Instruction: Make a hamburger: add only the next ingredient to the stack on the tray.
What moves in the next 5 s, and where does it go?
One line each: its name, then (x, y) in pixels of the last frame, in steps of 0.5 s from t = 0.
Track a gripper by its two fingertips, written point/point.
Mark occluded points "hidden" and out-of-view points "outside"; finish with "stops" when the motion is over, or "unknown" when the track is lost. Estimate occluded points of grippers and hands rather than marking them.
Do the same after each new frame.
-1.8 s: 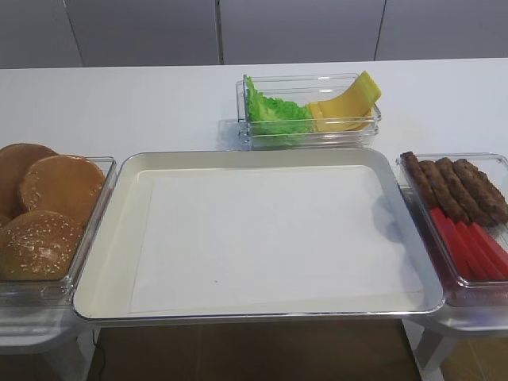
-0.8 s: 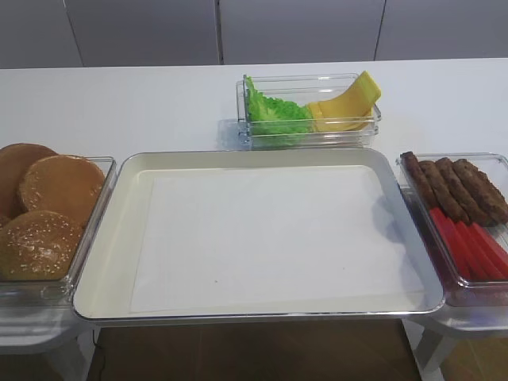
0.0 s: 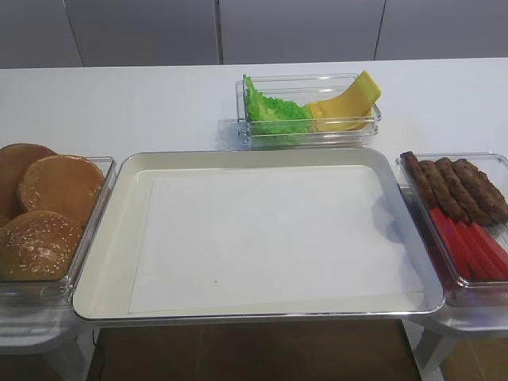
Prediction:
plain bottom bun half: (22, 181) (22, 181) (22, 181) (22, 181) (22, 181) (21, 183) (23, 175) (73, 120) (122, 64) (215, 106) (260, 168)
black robot gripper: outside (2, 111)/(21, 105) (2, 149)/(20, 141) (10, 161)/(8, 153) (15, 167)/(17, 158) (8, 173)/(12, 163) (6, 164)/(11, 155) (58, 107)/(64, 98) (109, 50)/(116, 41) (212, 91)/(224, 75) (272, 161)/(267, 150)

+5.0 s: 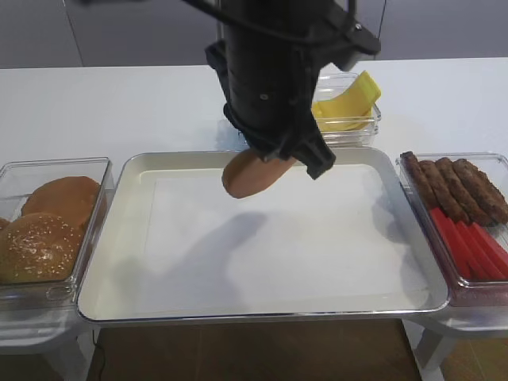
plain bottom bun half: (260, 168) (274, 193) (275, 197) (273, 197) (274, 197) (277, 204) (281, 210) (282, 213) (284, 217) stops
black robot gripper: (272, 161)/(267, 150) (292, 191)/(282, 176) (294, 195)/(283, 181) (294, 199)/(283, 183) (296, 203)/(285, 187) (305, 218)/(281, 190) (288, 213)/(258, 179) (191, 149)/(175, 122) (94, 84)/(91, 65) (16, 33)/(25, 19) outside

